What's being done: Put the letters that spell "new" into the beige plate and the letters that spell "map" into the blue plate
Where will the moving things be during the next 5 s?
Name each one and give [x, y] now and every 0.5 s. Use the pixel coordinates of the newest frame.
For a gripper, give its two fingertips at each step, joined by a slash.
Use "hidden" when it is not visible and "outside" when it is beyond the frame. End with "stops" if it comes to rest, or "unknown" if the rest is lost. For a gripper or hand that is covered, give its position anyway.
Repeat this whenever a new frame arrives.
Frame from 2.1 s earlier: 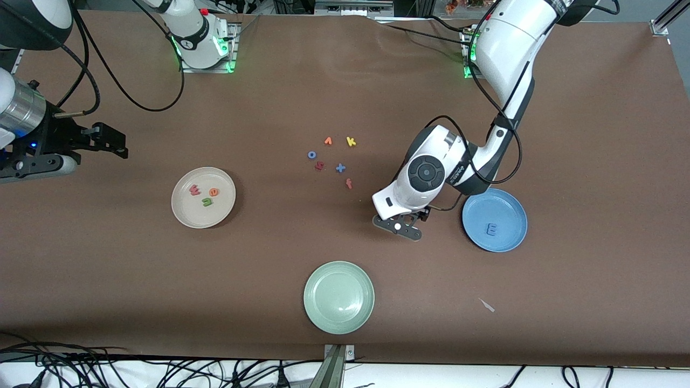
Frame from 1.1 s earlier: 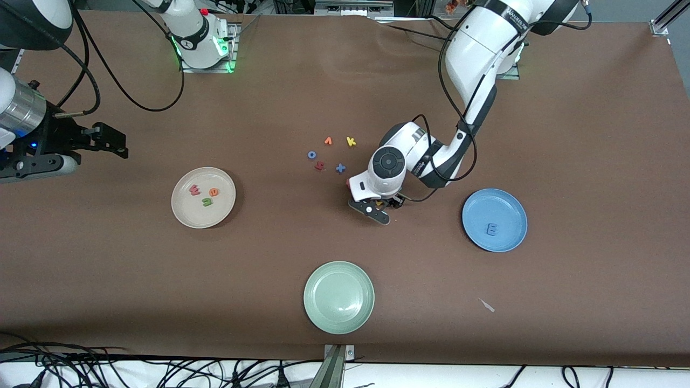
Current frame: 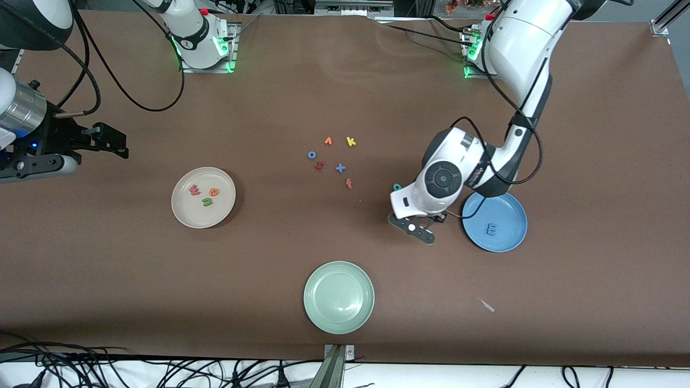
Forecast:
robot's left gripper: [414, 209]/[422, 214] [465, 208]/[474, 214] [485, 205]/[492, 210] [470, 199]/[491, 213] [406, 172]/[434, 183] [387, 177]/[412, 187] [390, 181]/[407, 188] [394, 185]/[402, 189] [405, 194]/[414, 198] [490, 203]/[500, 207] [500, 206]/[513, 211]

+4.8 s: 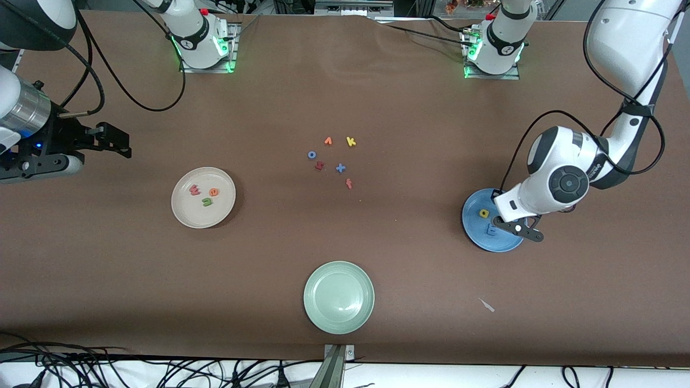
robot's left gripper: [500, 205]/[509, 209] [508, 212]/[531, 221] [539, 203]/[579, 211] [554, 153]/[598, 161] [552, 147]/[596, 153] [549, 147]/[592, 152] [546, 148]/[589, 154] [547, 148]/[590, 153] [550, 147]/[593, 153] stops

